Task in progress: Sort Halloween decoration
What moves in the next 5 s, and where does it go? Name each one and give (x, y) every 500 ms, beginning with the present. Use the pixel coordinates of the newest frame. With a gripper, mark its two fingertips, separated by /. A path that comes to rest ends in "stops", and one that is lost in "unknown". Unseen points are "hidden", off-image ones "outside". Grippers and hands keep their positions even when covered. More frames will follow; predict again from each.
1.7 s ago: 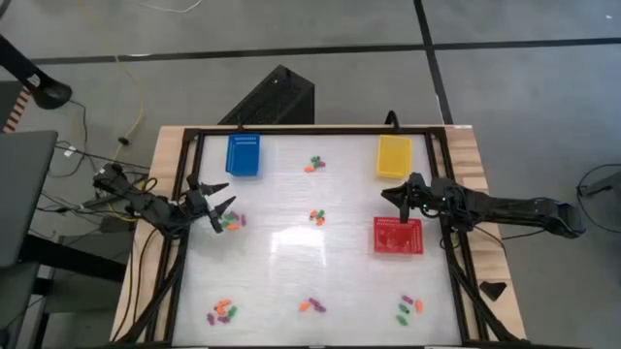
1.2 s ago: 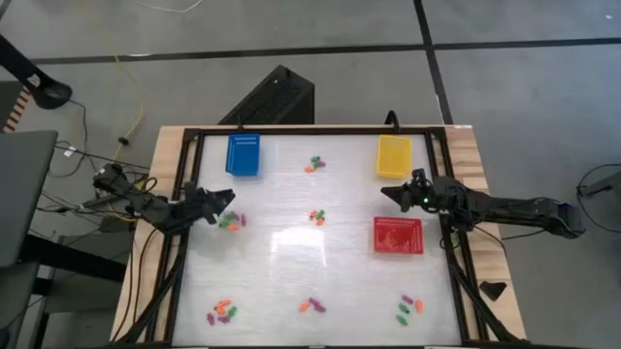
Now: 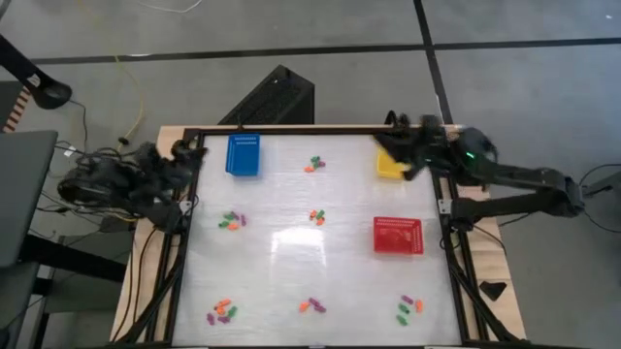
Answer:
orange toy: (320, 221) hidden hidden (320, 221) (316, 222) (313, 227) hidden hidden hidden (395, 234) (395, 234)
robot's left gripper: (214, 151)/(211, 163) (244, 155)/(248, 168) (247, 160)/(250, 173) (259, 166)/(264, 177) (268, 162)/(274, 173) (269, 162)/(274, 173) (268, 162)/(274, 173) (267, 158)/(273, 169) (273, 155)/(277, 166) stops
robot's right gripper: (363, 139)/(362, 134) (331, 223)/(330, 214) (313, 229)/(313, 221) (326, 221)/(325, 213) (316, 229)/(314, 222) (316, 236)/(313, 228) (313, 231)/(312, 229) (325, 198)/(326, 196) (386, 216)/(386, 214) (396, 235)/(398, 233) (396, 254)/(403, 245)

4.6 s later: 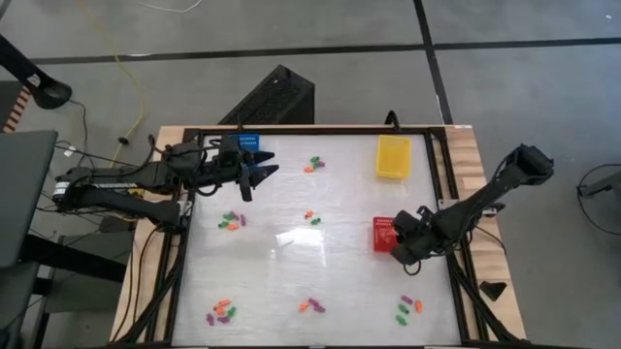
robot's left gripper: (274, 155)/(278, 165) (275, 158)/(278, 169) (275, 159)/(278, 170) (278, 161)/(281, 172) (285, 166)/(288, 177) (294, 171)/(296, 182) stops
robot's right gripper: (395, 237)/(400, 231) (400, 267)/(406, 258) (417, 311)/(423, 304) (405, 316)/(411, 312) (411, 309)/(416, 303) (429, 294)/(433, 286) (413, 301)/(417, 295) (404, 299)/(410, 295) (411, 298)/(416, 295) (412, 302)/(418, 299) (419, 307)/(424, 302)

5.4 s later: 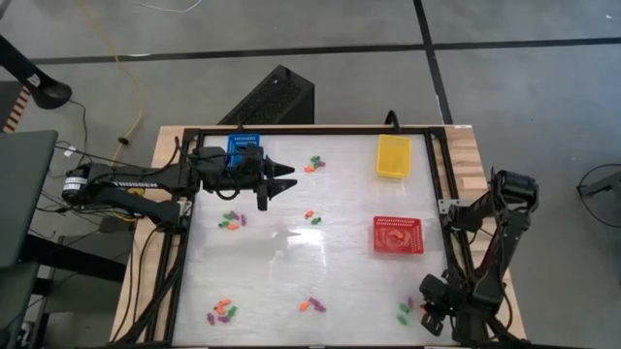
orange toy: (423, 308) (422, 306) hidden hidden hidden hidden hidden hidden (402, 291) hidden hidden
green toy: (404, 308) (404, 308) (404, 308) (404, 309) (404, 309) (404, 309) (404, 309) (402, 303) (400, 294) (394, 287) (386, 282)
robot's right gripper: (423, 310)/(426, 302) (422, 319)/(431, 311) (416, 314)/(423, 309) (415, 325)/(423, 320) (410, 325)/(410, 324) (402, 328)/(409, 324) (398, 324)/(407, 319) (402, 317)/(406, 315) (403, 315)/(404, 314) (390, 293)/(391, 293) (379, 257)/(379, 257)

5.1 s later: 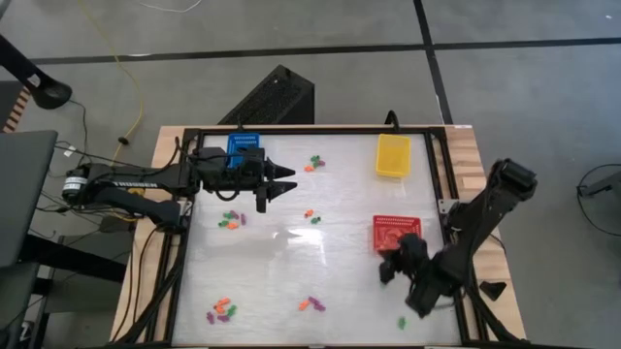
orange toy: (309, 214) (309, 214) (309, 214) (309, 214) hidden (320, 219) (344, 227) (375, 238) (388, 240) stops
robot's left gripper: (295, 172)/(296, 183) (295, 172)/(296, 183) (289, 190)/(294, 199) (305, 204)/(311, 212) (302, 212)/(309, 220) (309, 221)/(309, 221) (348, 218)/(348, 218) (385, 235)/(385, 235) (392, 237)/(392, 238) (393, 226)/(394, 234) (376, 210)/(377, 218)
robot's right gripper: (380, 248)/(381, 248) (401, 238)/(403, 237) (393, 239)/(402, 235) (393, 230)/(399, 226) (398, 220)/(401, 217) (399, 210)/(401, 206) (400, 204)/(402, 200) (409, 199)/(408, 193) (410, 203)/(409, 196) stops

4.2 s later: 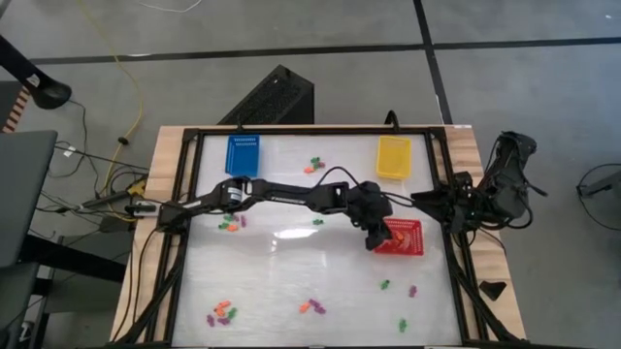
green toy: (318, 222) hidden hidden (318, 222) (318, 222) (319, 221) (318, 211) (302, 179) (275, 170) (247, 162) hidden
robot's left gripper: (392, 233)/(393, 237) (396, 214)/(397, 222) (344, 205)/(347, 213) (316, 212)/(320, 221) (314, 221)/(317, 230) (306, 222)/(307, 225) (320, 217)/(320, 217) (290, 182)/(290, 182) (257, 170)/(257, 170) (237, 163)/(237, 163) (250, 160)/(252, 161)

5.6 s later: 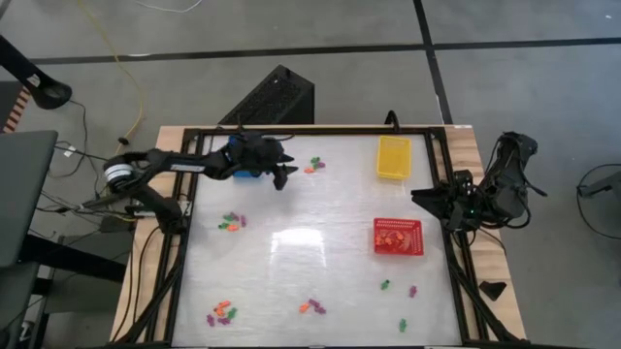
orange toy: (310, 170) (310, 170) (310, 170) (310, 169) (337, 193) (364, 218) (377, 229) (385, 235) (394, 242) stops
robot's left gripper: (295, 161)/(298, 169) (306, 163)/(310, 171) (306, 166)/(310, 174) (302, 178)/(302, 178) (330, 190)/(330, 190) (360, 222)/(360, 222) (379, 227)/(379, 227) (382, 231)/(382, 231) (388, 227)/(390, 235) (398, 196)/(400, 201) (407, 130)/(406, 132)

